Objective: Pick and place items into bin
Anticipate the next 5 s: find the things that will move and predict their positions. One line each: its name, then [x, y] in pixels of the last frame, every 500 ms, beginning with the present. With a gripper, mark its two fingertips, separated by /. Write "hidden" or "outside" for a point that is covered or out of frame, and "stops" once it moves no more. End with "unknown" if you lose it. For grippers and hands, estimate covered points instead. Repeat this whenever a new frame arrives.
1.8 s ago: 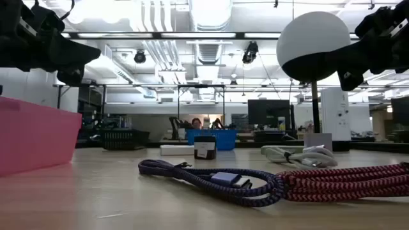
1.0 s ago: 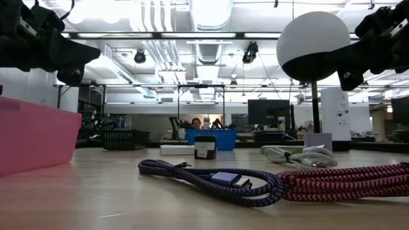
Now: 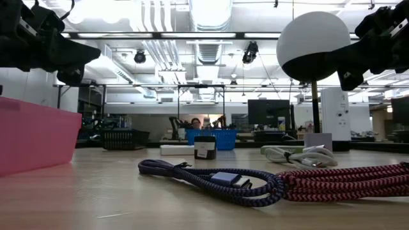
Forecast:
robot's left gripper: [99, 60]/[99, 60] [99, 60]/[99, 60] [99, 60]/[99, 60] [100, 50]/[100, 50] [98, 12]/[97, 10] outside outside outside stops
robot's right gripper: [325, 58]/[325, 58] [325, 58]/[325, 58] [327, 56]/[327, 56] [323, 39]/[323, 39] [320, 27]/[319, 32] outside/[314, 14] [300, 3]/[296, 19] [299, 28]/[294, 42] [308, 79]/[302, 87] [319, 120]/[310, 123] [328, 147]/[319, 147]

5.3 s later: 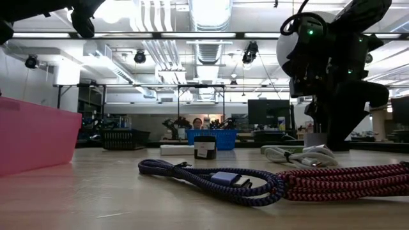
lavender wall charger: [318, 145] [318, 145] [314, 143] [289, 122] [243, 74] hidden hidden hidden hidden hidden hidden
robot's left gripper: outside outside outside outside outside outside [144, 10]/outside [170, 7]/outside outside outside outside
robot's right gripper: [328, 152]/[321, 151] [327, 151]/[319, 150] [321, 150]/[318, 150] [298, 134]/[296, 135] [244, 78]/[243, 82] [211, 21]/[211, 29] outside stops

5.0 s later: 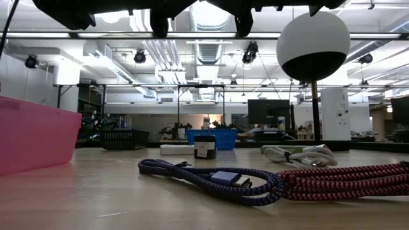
lavender wall charger: hidden [204, 0] [184, 29] [164, 58] [140, 93] [127, 115] [120, 127] hidden hidden hidden hidden
robot's left gripper: outside outside [188, 29]/[191, 23] [158, 55]/[163, 51] [135, 87]/[141, 86] [125, 112]/[131, 112] [120, 127]/[127, 127] [135, 115]/[145, 112] [189, 39]/[188, 28] [199, 35]/[196, 23] [218, 54]/[215, 41]
robot's right gripper: outside outside/[207, 13] [217, 27]/[217, 41] [218, 32]/[218, 43] [218, 32]/[218, 43] [218, 33]/[218, 43] [218, 34]/[218, 44] [219, 37]/[219, 46] [220, 38]/[220, 47] [238, 65]/[238, 72] [258, 83]/[257, 89]

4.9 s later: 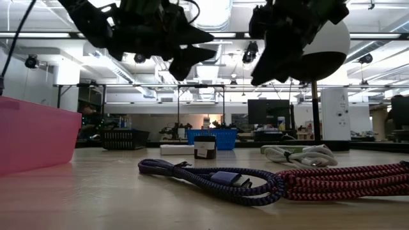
black charger with white label: [205, 148] [205, 148] [205, 148] [205, 148] [205, 148] [203, 145] [193, 133] [183, 120] [165, 112] [138, 118] hidden
robot's left gripper: [214, 53]/[211, 40] [215, 81]/[208, 67] [210, 94]/[201, 88] [206, 132]/[197, 129] [207, 143]/[198, 141] [208, 140]/[203, 139] [220, 118]/[219, 115] [207, 104]/[212, 103] [162, 107]/[168, 108] [135, 112]/[141, 113] [131, 114]/[140, 117]
robot's right gripper: [252, 79]/[252, 85] [267, 91]/[267, 96] [267, 91]/[266, 96] [266, 90]/[266, 95] [266, 91]/[266, 96] [266, 91]/[265, 95] [266, 91]/[265, 96] [268, 95]/[268, 98] [275, 104]/[275, 107] stops

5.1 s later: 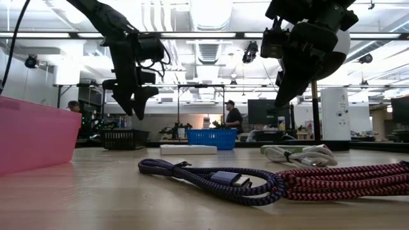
robot's left gripper: [131, 114]/[141, 117] [163, 101]/[171, 95] [202, 32]/[204, 17] [203, 20]/outside [203, 21]/[205, 1] [203, 21]/[205, 2] [203, 22]/[205, 2] [202, 25]/[204, 5] [200, 34]/[202, 15] stops
robot's right gripper: [276, 105]/[275, 108] [276, 105]/[275, 108] [276, 104]/[276, 108] [309, 124]/[308, 123] [268, 115]/[267, 118] [280, 151]/[277, 149] [270, 138]/[270, 136] [278, 154]/[277, 151] [280, 155]/[278, 154] [278, 145]/[277, 145] [280, 146]/[279, 146]

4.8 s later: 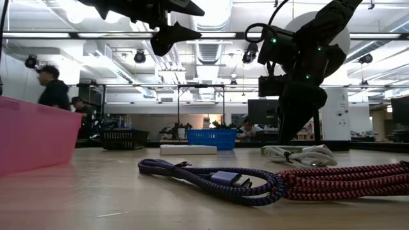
pale green power bank: [289, 151] [289, 151] [289, 151] [289, 151] [259, 103] [231, 91] [218, 103] [216, 114] [215, 125] [214, 130] [214, 130]
robot's left gripper: [200, 34]/[202, 14] [200, 34]/[202, 15] [200, 35]/[202, 15] [202, 26]/[204, 6] [202, 26]/[204, 6] [194, 7]/outside outside outside outside outside [193, 22]/[198, 5]
robot's right gripper: [280, 146]/[279, 146] [281, 148]/[280, 149] [283, 158]/[282, 158] [283, 156]/[283, 156] [247, 93]/[247, 94] [222, 85]/[222, 85] [206, 100]/[206, 100] [208, 117]/[208, 117] [207, 117]/[207, 117] [206, 115]/[207, 115] [216, 71]/[216, 72]

